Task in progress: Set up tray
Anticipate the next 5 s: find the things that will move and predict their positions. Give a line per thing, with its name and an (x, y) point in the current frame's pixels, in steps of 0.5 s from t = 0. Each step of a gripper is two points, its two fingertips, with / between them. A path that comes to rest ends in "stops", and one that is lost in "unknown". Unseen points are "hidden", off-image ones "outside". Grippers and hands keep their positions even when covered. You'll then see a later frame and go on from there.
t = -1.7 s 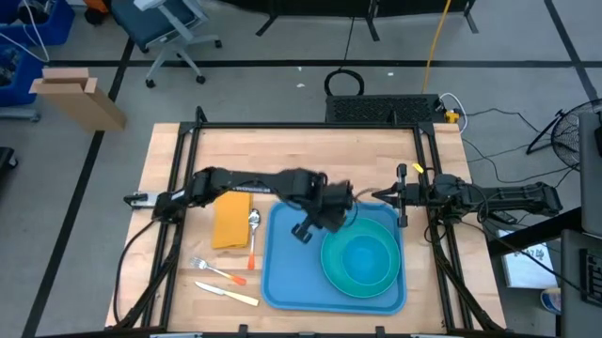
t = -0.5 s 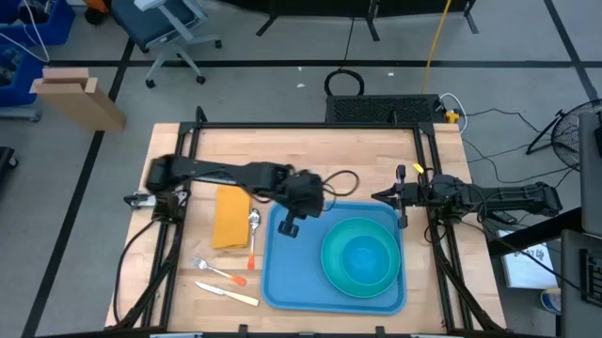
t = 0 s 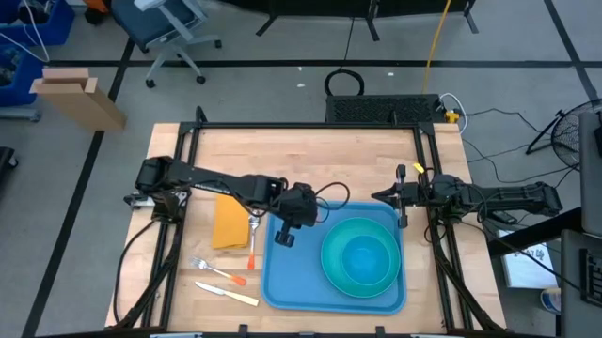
robot's left gripper: (308, 221)/(308, 221) (309, 227)/(309, 227) (308, 230)/(308, 230) (312, 228)/(309, 233) (311, 217)/(306, 229) (271, 207)/(270, 208) (243, 197)/(244, 197) (221, 188)/(228, 192) (214, 181)/(229, 189) (218, 185)/(233, 193) (230, 190)/(231, 190)

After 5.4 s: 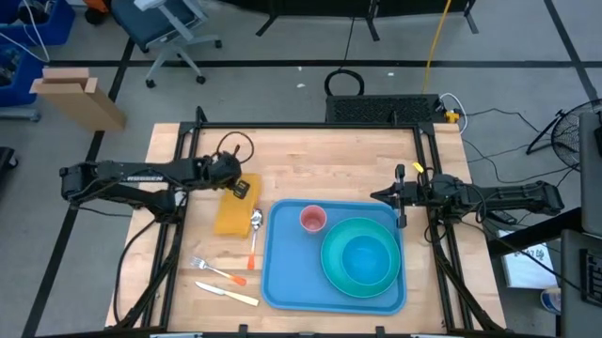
folded yellow napkin: (237, 205) (249, 178) (268, 206) (289, 250) (295, 277) (287, 264) (284, 255) stops
robot's left gripper: (238, 176)/(238, 177) (251, 162)/(252, 162) (264, 188)/(265, 189) (282, 238)/(282, 239) (290, 260)/(290, 260) (278, 240)/(279, 241) (278, 224)/(279, 224) (284, 226)/(284, 226) (287, 221)/(287, 222) (286, 221)/(289, 226) (263, 207)/(267, 214)

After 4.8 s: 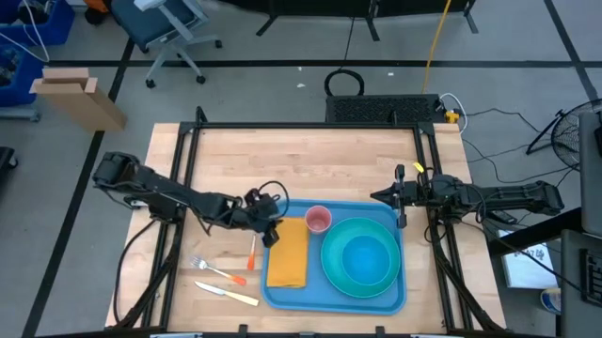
orange-handled spoon: (254, 238) (254, 238) (254, 238) (254, 238) (253, 238) (252, 238) (251, 238) (258, 237) (271, 235) (286, 240) (293, 245)
robot's left gripper: (280, 212)/(284, 220) (251, 219)/(251, 219) (247, 228)/(256, 235) (248, 231)/(258, 238) (249, 230)/(259, 237) (250, 233)/(261, 239) (248, 234)/(257, 238) (251, 234)/(251, 234) (259, 226)/(260, 226) (303, 243)/(303, 243) (292, 247)/(293, 247)
robot's right gripper: (371, 195)/(371, 195) (371, 195)/(371, 195) (371, 193)/(371, 193) (376, 202)/(376, 202) (384, 201)/(384, 201) stops

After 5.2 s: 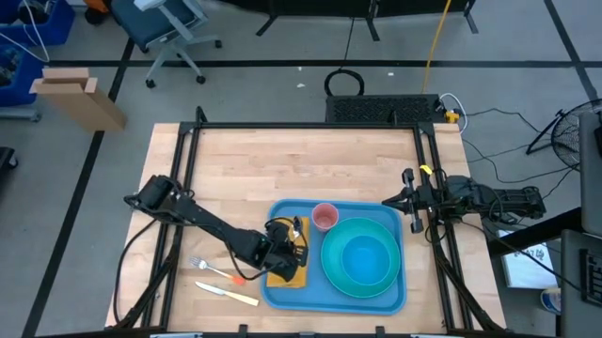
robot's left gripper: (295, 246)/(296, 247) (299, 246)/(299, 246) (296, 245)/(303, 248) (292, 258)/(293, 258) (288, 265)/(288, 265) (291, 269)/(291, 269) (286, 268)/(286, 268) (295, 255)/(296, 257) (297, 239)/(305, 245) (292, 238)/(301, 245) (298, 237)/(305, 242)

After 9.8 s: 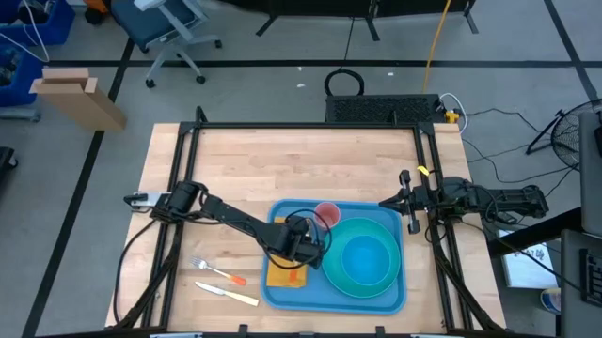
robot's left gripper: (300, 240)/(306, 242) (259, 240)/(265, 244) (246, 274)/(252, 276) (272, 262)/(274, 265) (264, 252)/(266, 255) (256, 263)/(260, 263) (255, 275)/(260, 277) (260, 289)/(265, 289) (301, 249)/(302, 249) (246, 198)/(247, 199) (225, 229)/(226, 230)

